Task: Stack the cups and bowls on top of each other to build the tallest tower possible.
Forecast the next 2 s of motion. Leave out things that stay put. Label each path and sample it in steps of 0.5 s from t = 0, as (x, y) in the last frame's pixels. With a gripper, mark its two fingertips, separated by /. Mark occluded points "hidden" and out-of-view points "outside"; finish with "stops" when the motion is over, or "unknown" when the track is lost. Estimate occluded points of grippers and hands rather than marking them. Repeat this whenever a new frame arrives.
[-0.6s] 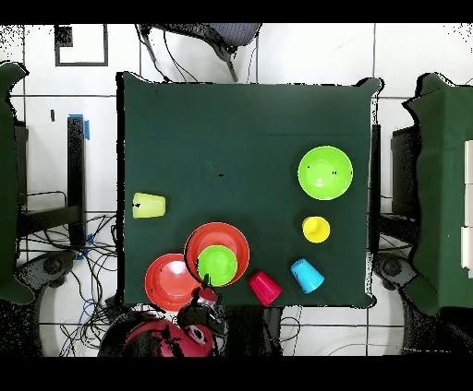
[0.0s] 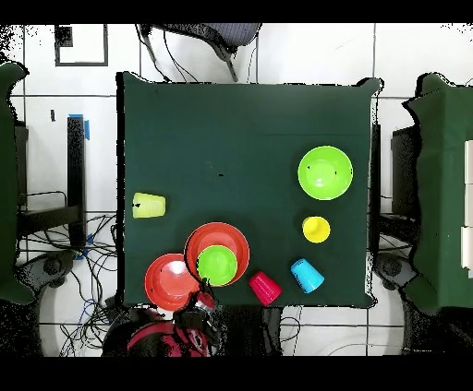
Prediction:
gripper: (194, 292)/(202, 282) (197, 287)/(207, 277) (216, 284)/(227, 274) (236, 273)/(247, 263) (242, 255)/(253, 243)

